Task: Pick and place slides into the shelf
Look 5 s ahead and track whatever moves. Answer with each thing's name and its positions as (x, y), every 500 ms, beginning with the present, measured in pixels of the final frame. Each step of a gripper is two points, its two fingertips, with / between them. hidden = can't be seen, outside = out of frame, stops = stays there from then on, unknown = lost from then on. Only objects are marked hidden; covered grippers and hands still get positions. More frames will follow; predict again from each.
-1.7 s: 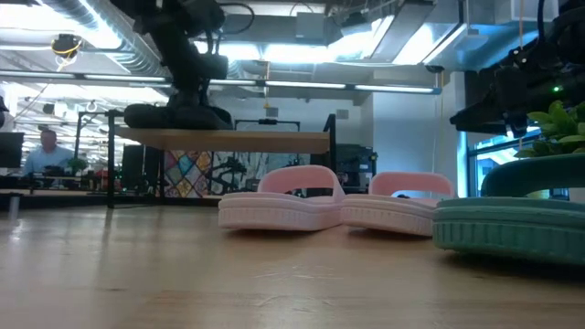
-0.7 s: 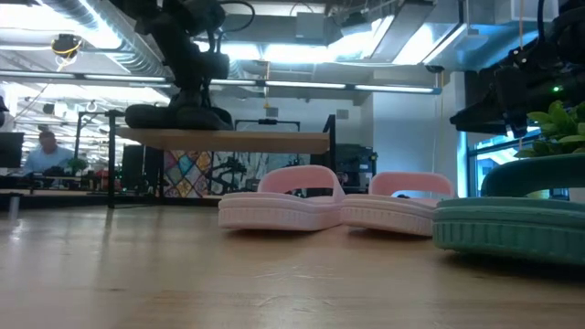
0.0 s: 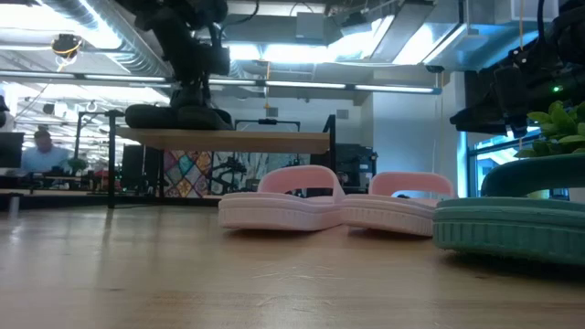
pink slide sandal: (283, 201) (283, 201) (283, 201) (283, 201) (283, 193) (283, 173) (283, 153) (281, 104) (272, 46) (253, 109) (254, 118)
pink slide sandal: (400, 205) (400, 205) (400, 205) (400, 205) (402, 205) (405, 204) (409, 204) (413, 204) stops
robot's left gripper: (210, 99)/(208, 111) (230, 50)/(236, 55) outside (283, 65)/(278, 68) (294, 145)/(290, 161) (291, 165)/(291, 181) (295, 180)/(296, 182) (295, 78)/(295, 79) (265, 44)/(265, 44) (242, 103)/(243, 103) (248, 113)/(248, 113)

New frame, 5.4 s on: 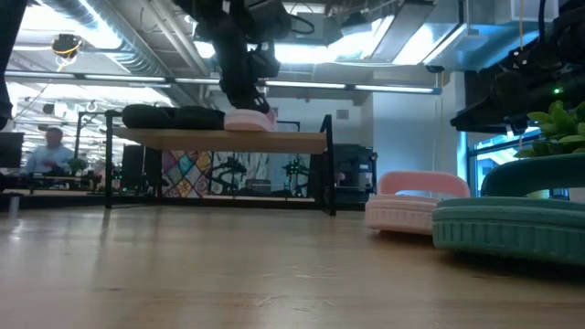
pink slide sandal: (418, 204) (418, 204) (418, 204) (418, 204) (418, 204) (418, 204) (418, 204) (418, 204) (418, 204) (407, 205) (408, 132)
robot's left gripper: (245, 111)/(245, 111) (242, 114)/(243, 115) (242, 113)/(244, 116) (241, 110)/(246, 119) (251, 89)/(258, 100) (309, 38)/(319, 37) (371, 114)/(374, 125) (409, 132)/(415, 150) (404, 160)/(408, 180) (402, 177)/(404, 190) (408, 168)/(408, 169)

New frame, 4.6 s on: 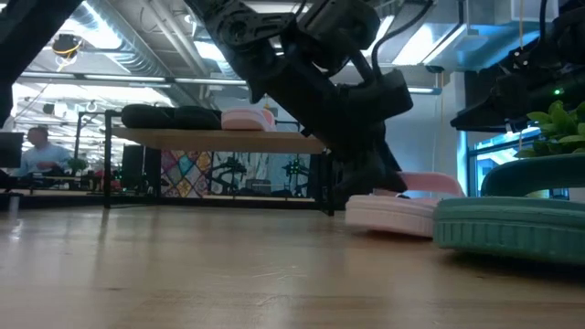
pink slide sandal: (406, 206) (409, 114) (372, 72) (311, 98) (304, 107) (299, 107) (299, 115) (297, 119) stops
robot's left gripper: (403, 178)/(405, 189) (418, 137)/(418, 138) (346, 44)/(346, 44) (298, 100)/(298, 100) (293, 96)/(293, 97) (291, 105)/(291, 105) (290, 121)/(290, 121) (282, 126)/(282, 126) (283, 126)/(284, 127) (286, 124)/(287, 127) (283, 109)/(286, 115)

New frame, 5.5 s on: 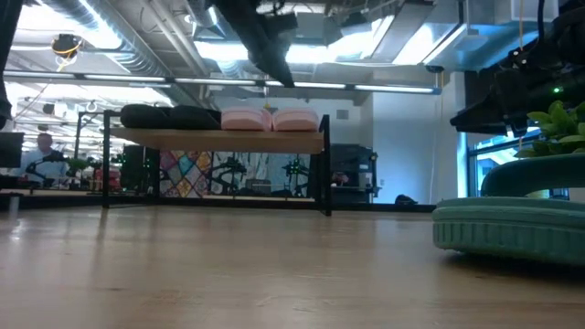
green slide sandal: (521, 213) (521, 213) (521, 213) (521, 213) (521, 213) (521, 213) (521, 213) (522, 213) (523, 213) (490, 186) (436, 143)
robot's left gripper: (288, 85)/(293, 87) (295, 107)/(300, 103) (292, 136)/(297, 134) (293, 99)/(298, 95) (353, 28)/(349, 28) (424, 36)/(425, 39) (517, 88)/(533, 99) (505, 170)/(513, 196) (506, 171)/(514, 196) (504, 174)/(508, 183) (461, 145)/(461, 145)

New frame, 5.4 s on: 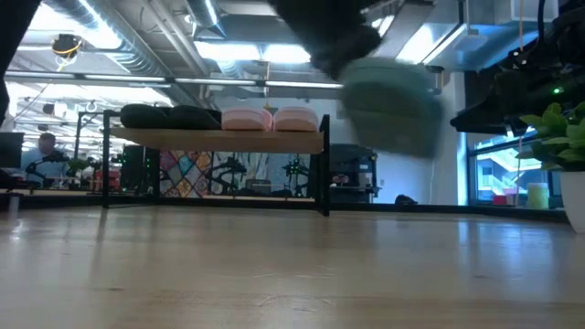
green slide sandal: (392, 108) (270, 105) (187, 146) (145, 183) (136, 193) (137, 194) (139, 194) (139, 194) (142, 193) (145, 192) (149, 192)
robot's left gripper: (376, 95)/(376, 95) (263, 95)/(263, 95) (189, 127)/(189, 127) (138, 170)/(138, 170) (122, 182)/(123, 182) (126, 178)/(127, 184) (110, 177)/(116, 190) (149, 142)/(157, 142) (144, 202)/(151, 198) (128, 205)/(138, 212) (141, 197)/(151, 207)

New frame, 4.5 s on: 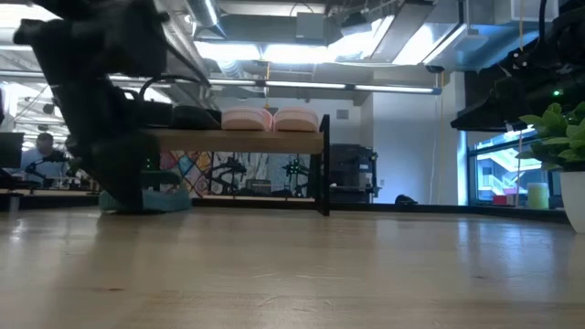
green slide sandal: (145, 192) (149, 192) (153, 192) (160, 193) stops
robot's left gripper: (128, 205)/(138, 212) (141, 197)/(151, 207) (138, 199)/(147, 209) (264, 113)/(272, 108) (404, 63)/(414, 63) (576, 32)/outside outside outside outside outside (546, 131)/(547, 131)

